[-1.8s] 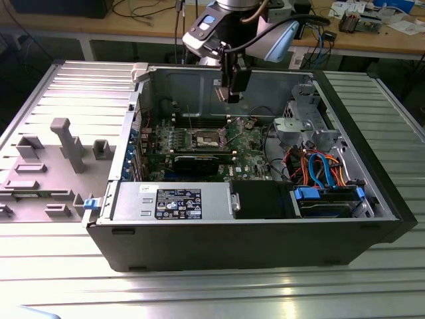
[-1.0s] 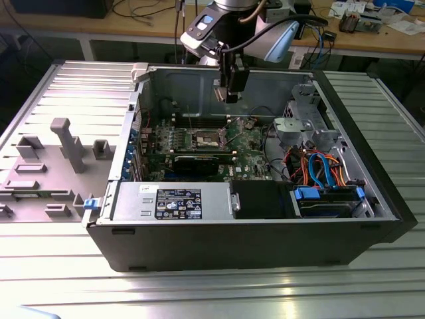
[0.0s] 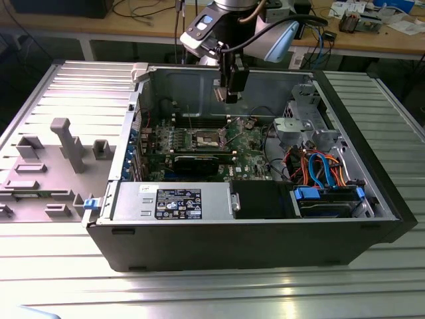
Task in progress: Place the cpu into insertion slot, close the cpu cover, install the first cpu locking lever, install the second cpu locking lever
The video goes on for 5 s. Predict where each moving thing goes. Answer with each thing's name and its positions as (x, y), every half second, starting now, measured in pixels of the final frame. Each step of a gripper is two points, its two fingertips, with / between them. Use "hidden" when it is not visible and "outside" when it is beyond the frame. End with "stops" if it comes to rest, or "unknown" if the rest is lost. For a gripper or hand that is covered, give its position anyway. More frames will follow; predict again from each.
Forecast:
square CPU chip: (228, 94) (228, 95) (228, 95) (228, 95) (228, 95) (227, 96) (226, 98) (225, 99) stops

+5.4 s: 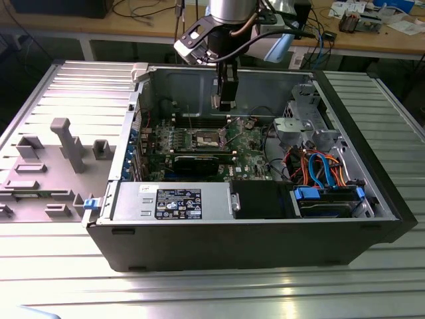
square CPU chip: (224, 102) (220, 105) (217, 107) (217, 107) (217, 108) (216, 109) (215, 111) (214, 113) (213, 115) (212, 117) (212, 118)
gripper: (224, 110)/(222, 97) (220, 113)/(218, 100) (218, 114)/(216, 101) (218, 115)/(216, 102) (218, 115)/(216, 102) (218, 115)/(216, 102) (218, 117)/(217, 104) (214, 119)/(213, 106) (213, 122)/(212, 109) (213, 124)/(211, 111) (212, 125)/(211, 112)

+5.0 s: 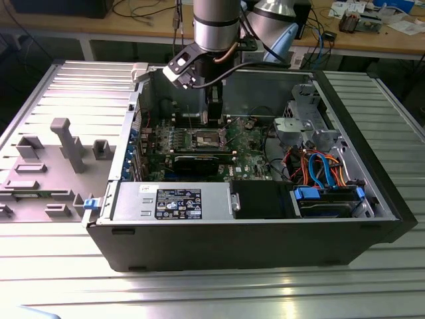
square CPU chip: (212, 118) (212, 119) (212, 119) (212, 119) (212, 119) (212, 120) (211, 123) (211, 125) (211, 129) stops
gripper: (212, 125)/(211, 112) (212, 126)/(211, 113) (212, 126)/(211, 113) (212, 126)/(211, 113) (212, 126)/(211, 113) (212, 127)/(211, 114) (212, 130)/(211, 117) (212, 133)/(211, 120) stops

